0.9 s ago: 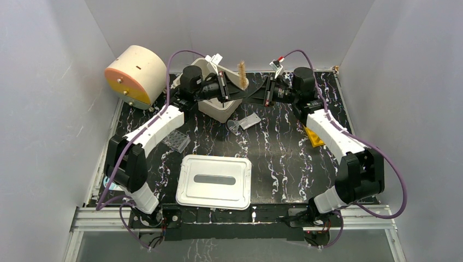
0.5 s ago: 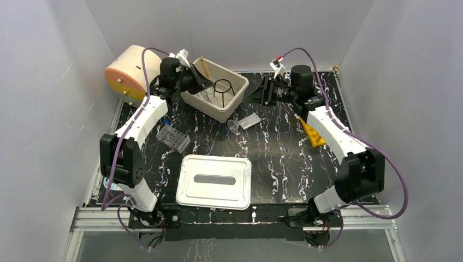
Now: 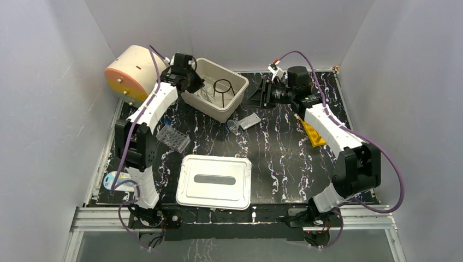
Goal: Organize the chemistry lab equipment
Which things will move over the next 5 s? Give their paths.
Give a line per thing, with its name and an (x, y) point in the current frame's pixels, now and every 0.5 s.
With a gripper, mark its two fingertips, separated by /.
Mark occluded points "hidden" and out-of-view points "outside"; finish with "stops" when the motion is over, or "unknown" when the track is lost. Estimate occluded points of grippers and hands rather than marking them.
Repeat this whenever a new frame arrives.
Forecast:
small white plastic bag: (250, 121) (250, 121) (250, 121) (250, 121) (250, 121) (249, 121) (249, 121) (247, 119) (249, 117) (256, 106) (245, 101)
robot's left gripper: (203, 85)/(204, 85) (206, 90)/(207, 90) (203, 91)/(205, 88) (200, 86)/(209, 81) (200, 95)/(214, 90) (205, 100)/(217, 94) (202, 99)/(215, 93) (203, 99)/(216, 92) (203, 99)/(216, 93) (204, 101)/(220, 93) (220, 96)/(232, 91)
robot's right gripper: (244, 103)/(248, 104) (244, 104)/(249, 106) (244, 106)/(249, 107) (254, 112)/(263, 114) (253, 124)/(262, 129) (252, 123)/(259, 130) (253, 118)/(258, 124) (253, 118)/(254, 119) (257, 116)/(257, 116) (263, 101)/(263, 101) (250, 95)/(250, 95)

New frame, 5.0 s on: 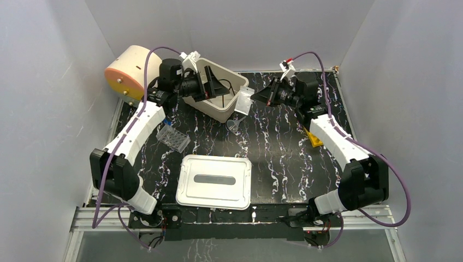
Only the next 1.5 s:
small white plastic bag: (245, 101) (237, 96) (229, 92) (209, 81)
robot's left gripper: (216, 96)/(230, 91) (235, 99)/(238, 96) (235, 97)/(235, 96) (205, 80)/(205, 79)
robot's right gripper: (252, 96)/(252, 96) (245, 92)/(245, 92) (244, 89)/(247, 89) (254, 89)/(263, 91)

